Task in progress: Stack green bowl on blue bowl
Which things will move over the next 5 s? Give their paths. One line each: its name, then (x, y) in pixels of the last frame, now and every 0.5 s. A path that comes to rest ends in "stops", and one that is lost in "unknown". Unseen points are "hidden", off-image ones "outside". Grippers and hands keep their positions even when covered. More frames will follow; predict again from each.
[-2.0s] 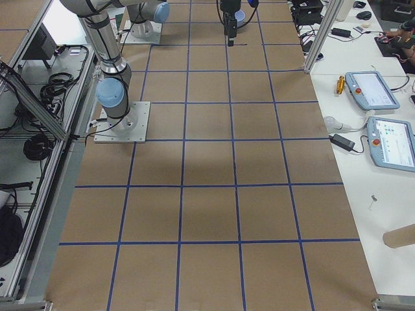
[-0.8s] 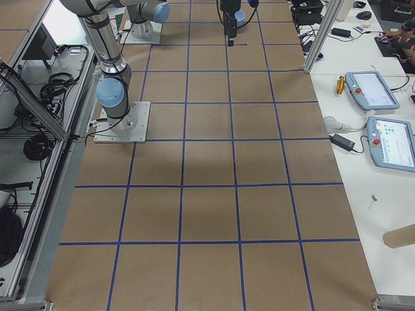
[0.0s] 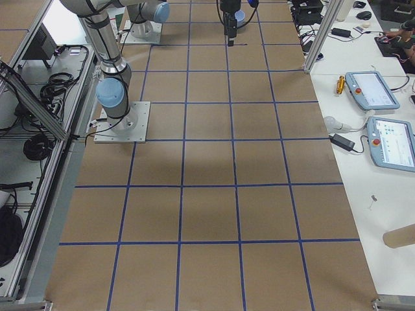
green bowl: hidden hidden hidden hidden hidden (242, 2) (242, 5) (241, 7) (240, 10) (240, 13) (239, 15)

